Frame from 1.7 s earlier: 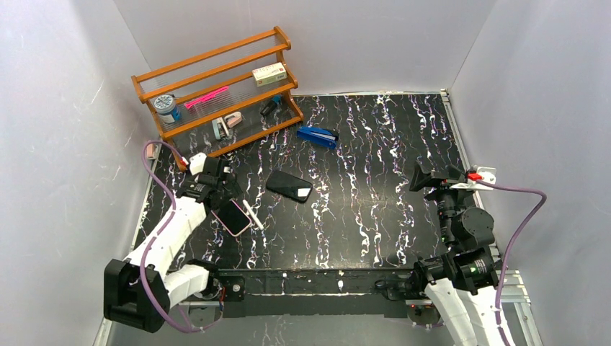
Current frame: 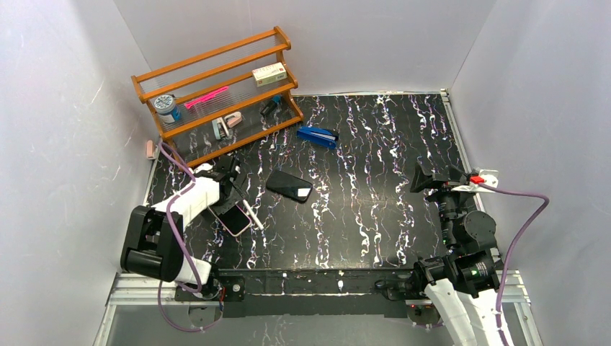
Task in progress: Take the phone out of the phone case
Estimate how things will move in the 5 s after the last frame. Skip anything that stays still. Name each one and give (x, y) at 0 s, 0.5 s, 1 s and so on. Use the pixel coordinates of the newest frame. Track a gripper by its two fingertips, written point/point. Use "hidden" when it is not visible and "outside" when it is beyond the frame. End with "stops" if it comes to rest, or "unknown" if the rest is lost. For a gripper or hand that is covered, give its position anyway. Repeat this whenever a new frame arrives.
pink phone case: (230, 214) (231, 215) (235, 213) (238, 211) (238, 211) (239, 211) (238, 212) (238, 212) (243, 207) (255, 201) (267, 194)
dark phone with purple edge: (230, 214) (231, 215) (235, 213) (238, 211) (238, 211) (239, 211) (238, 212) (238, 212) (243, 207) (255, 201) (267, 194)
robot's left gripper: (211, 219)/(233, 202) (214, 220)/(233, 202) (222, 217)/(231, 207) (223, 217)/(242, 197) (223, 213)/(245, 195) (227, 223)/(250, 206) (227, 221)/(248, 203) (227, 215)/(243, 203) (230, 213)/(247, 200) (248, 203)/(262, 190) (258, 195)/(271, 183)
robot's right gripper: (417, 161)/(448, 164) (417, 161)/(447, 164) (403, 162)/(432, 163) (368, 176)/(390, 173) (369, 181)/(390, 177) (369, 182)/(390, 177) (370, 182)/(391, 177) (362, 187)/(382, 180) (332, 204)/(346, 195) (288, 214)/(301, 204) (269, 209)/(279, 202)

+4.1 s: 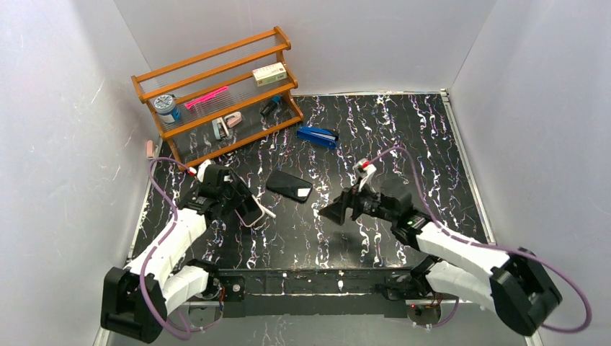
pink phone case: (245, 205) (259, 199) (268, 192) (278, 185) (305, 168) (302, 173) (300, 173) (297, 168) (292, 163) stops
dark phone with purple edge: (245, 205) (259, 199) (268, 192) (278, 185) (305, 168) (302, 173) (300, 173) (297, 168) (292, 163) stops
robot's left gripper: (234, 205)/(250, 192) (253, 203)/(266, 189) (260, 194)/(272, 182) (260, 183)/(277, 173) (272, 166)/(286, 165) (288, 164)/(296, 166) (301, 168)/(302, 169) (296, 160)/(296, 160) (289, 156)/(290, 156) stops
robot's right gripper: (319, 210)/(332, 201) (279, 211)/(292, 201) (270, 206)/(276, 202) (285, 198)/(286, 197) (316, 181)/(316, 180) (315, 187)/(315, 187) (313, 187)/(313, 187) (310, 186)/(309, 181) (301, 194)/(301, 188) stops

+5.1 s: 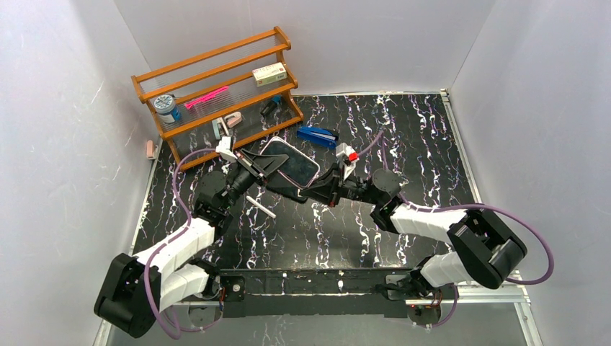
pink phone case: (289, 162) (293, 167) (290, 166) (288, 175) (288, 179) (288, 182) (289, 177) (287, 172) (292, 170) (301, 165) (312, 160)
dark phone with purple edge: (289, 162) (293, 167) (290, 166) (288, 175) (288, 179) (288, 182) (289, 177) (287, 172) (292, 170) (301, 165) (312, 160)
robot's left gripper: (289, 157)/(289, 156) (291, 159)/(292, 159) (291, 160)/(292, 160) (291, 169)/(292, 170) (292, 173)/(292, 174) (292, 175)/(293, 175) (294, 170)/(295, 170) (292, 165)/(293, 165) (296, 163)/(297, 163) (303, 159)/(304, 159) (299, 163)/(310, 161)
robot's right gripper: (299, 190)/(299, 189) (302, 201)/(307, 185) (309, 213)/(313, 188) (303, 208)/(300, 188) (301, 205)/(300, 198) (299, 209)/(298, 202) (296, 204)/(296, 198) (298, 199)/(298, 194) (298, 188)/(298, 184) (302, 180)/(302, 180) (314, 172)/(314, 172)

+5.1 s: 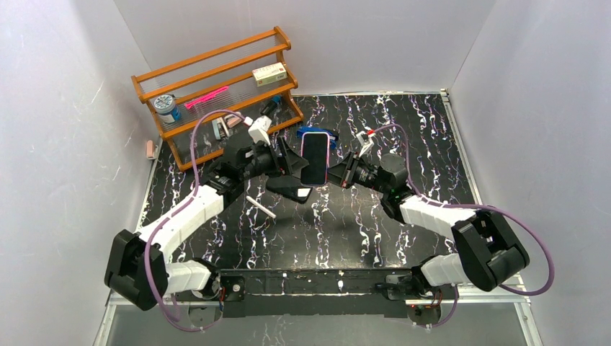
pink phone case: (315, 159) (316, 162) (318, 164) (319, 166) (319, 165) (322, 168) (327, 166) (348, 156) (380, 160) (386, 168) (386, 168)
dark phone with purple edge: (315, 159) (316, 162) (318, 164) (319, 166) (319, 165) (320, 168) (321, 173) (319, 181) (318, 181) (321, 178) (326, 177)
robot's left gripper: (294, 164)/(308, 162) (304, 171)/(325, 181) (313, 179)/(326, 191) (310, 174)/(325, 187) (313, 171)/(325, 182) (317, 175)/(319, 177) (316, 184)/(317, 185) (311, 193)/(313, 194) (306, 189)/(308, 190) (309, 187)/(310, 188) (314, 187)/(316, 188)
robot's right gripper: (317, 173)/(317, 173) (321, 179)/(322, 179) (322, 179)/(322, 180) (321, 179)/(322, 180) (320, 179)/(321, 179) (322, 176)/(323, 177) (323, 183)/(324, 183) (346, 162)/(347, 163) (383, 174)/(384, 174) (387, 167)/(401, 176) (355, 157)/(368, 167)

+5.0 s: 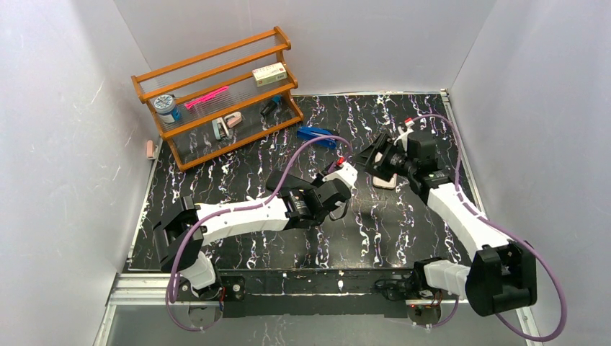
dark phone with purple edge: (327, 177) (331, 177) (332, 180) (346, 178) (356, 173) (357, 170) stops
black phone in black case: (289, 185) (289, 185) (289, 185) (289, 185) (289, 185) (289, 185) (289, 185) (289, 185) (289, 185) (292, 191) (295, 199)
robot's left gripper: (315, 186)/(316, 188) (321, 186)/(322, 187) (323, 191)/(324, 192) (314, 183)/(326, 194) (280, 172)/(303, 177) (263, 169)/(287, 169) (241, 167)/(267, 165) (225, 173)/(252, 169) (220, 175)/(248, 170) (220, 175)/(247, 171) (228, 182)/(254, 175)
robot's right gripper: (351, 158)/(364, 168) (326, 172)/(336, 183) (326, 181)/(328, 183) (343, 177)/(344, 177) (357, 177)/(358, 177) (357, 167)/(362, 172) (358, 162)/(373, 170) (311, 181)/(328, 171) (282, 190)/(295, 173) (283, 197)/(294, 178) (285, 201)/(297, 186)

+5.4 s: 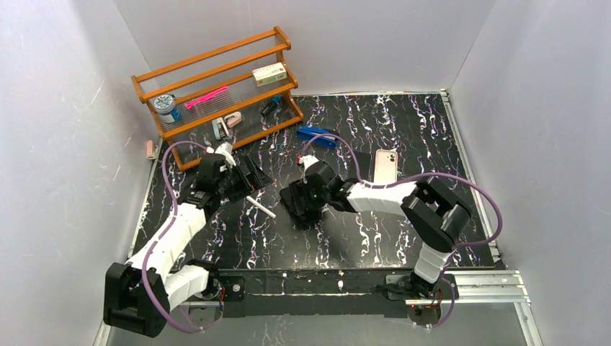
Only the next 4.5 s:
black phone in black case: (298, 205) (298, 203) (298, 200) (297, 197) (294, 187) (297, 188) (297, 187) (296, 187) (297, 190) (295, 185)
robot's left gripper: (251, 191)/(272, 180) (271, 195)/(289, 183) (290, 196)/(297, 191) (292, 185)/(293, 184) (290, 171)/(291, 171) (294, 171)/(295, 171) stops
robot's right gripper: (292, 207)/(309, 200) (290, 204)/(307, 203) (289, 205)/(305, 204) (300, 197)/(312, 195) (312, 204)/(318, 193) (310, 207)/(311, 197) (309, 210)/(309, 207) (309, 208)/(309, 208) (303, 202)/(303, 202) (307, 190)/(307, 186)

